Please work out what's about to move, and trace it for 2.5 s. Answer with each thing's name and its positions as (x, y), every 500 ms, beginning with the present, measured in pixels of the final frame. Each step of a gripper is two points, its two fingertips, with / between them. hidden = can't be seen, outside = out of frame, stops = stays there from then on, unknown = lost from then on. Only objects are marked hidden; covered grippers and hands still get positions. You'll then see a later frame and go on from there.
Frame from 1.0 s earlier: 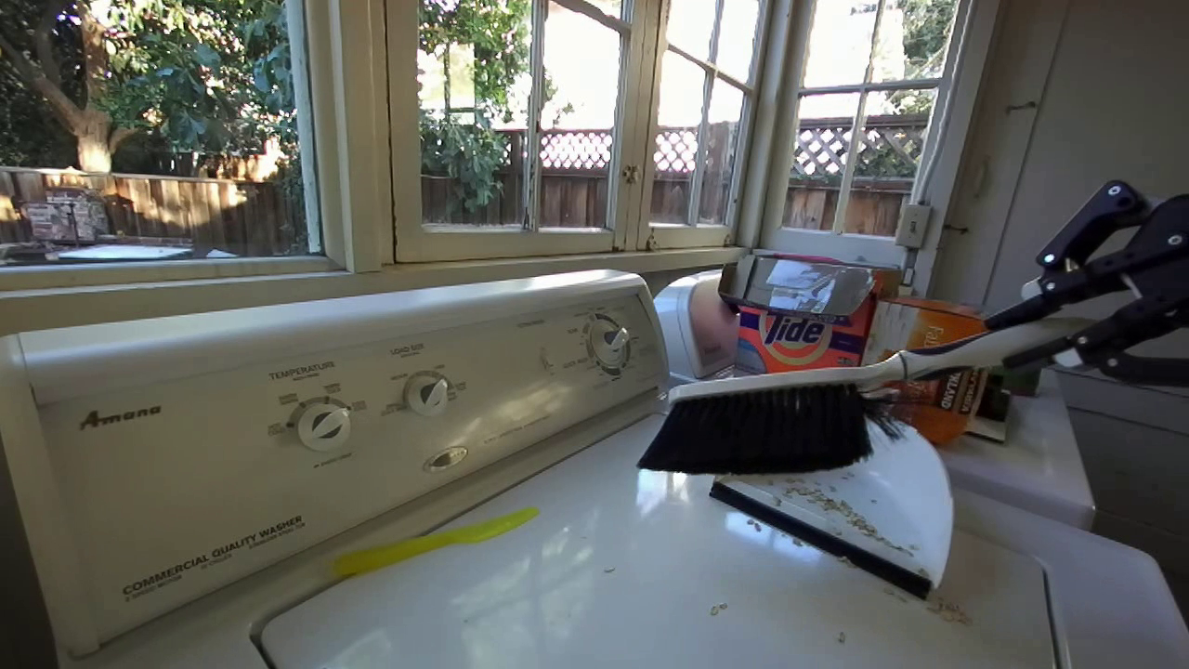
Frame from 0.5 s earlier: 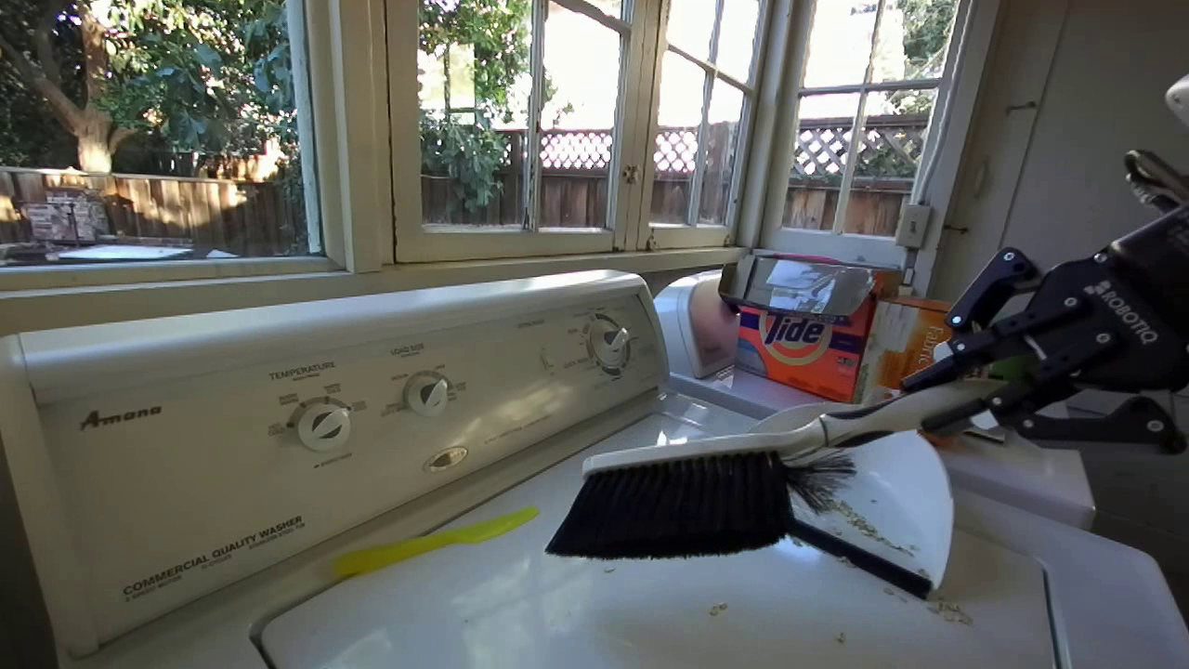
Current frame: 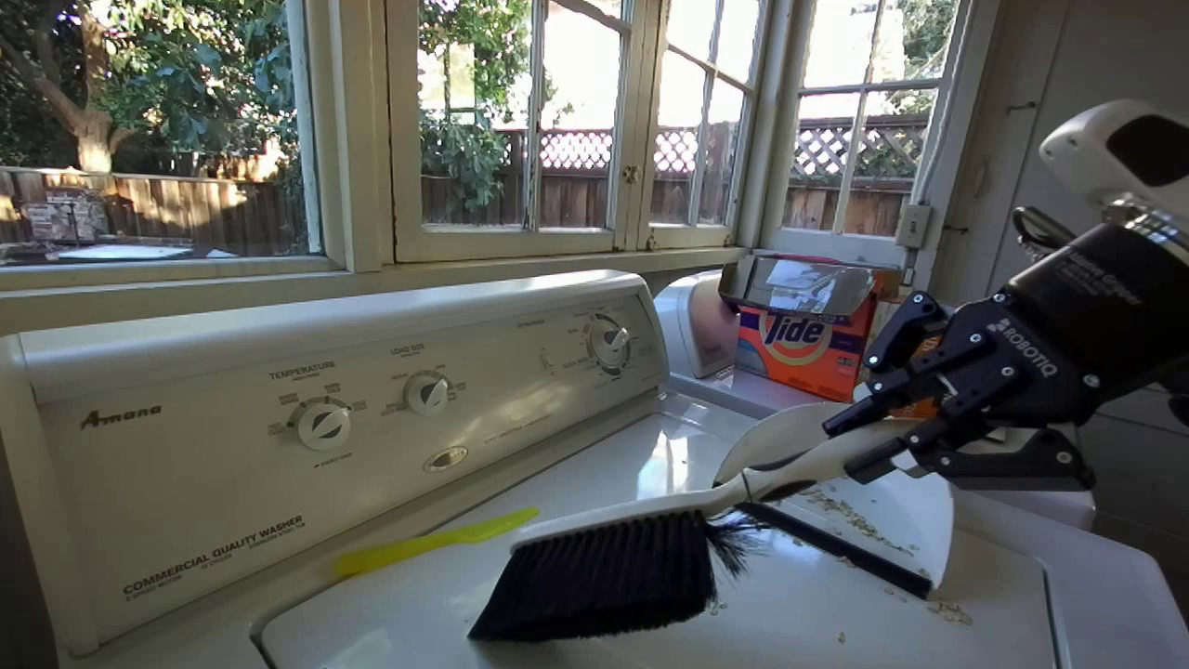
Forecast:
white hand brush with black bristles: (660, 546) (619, 603) (594, 644) (600, 651) stops
gripper: (830, 438)/(850, 474) (771, 507)/(791, 546) (764, 606)/(783, 645) (755, 606)/(785, 667) (742, 504)/(789, 615) (792, 488)/(824, 582)

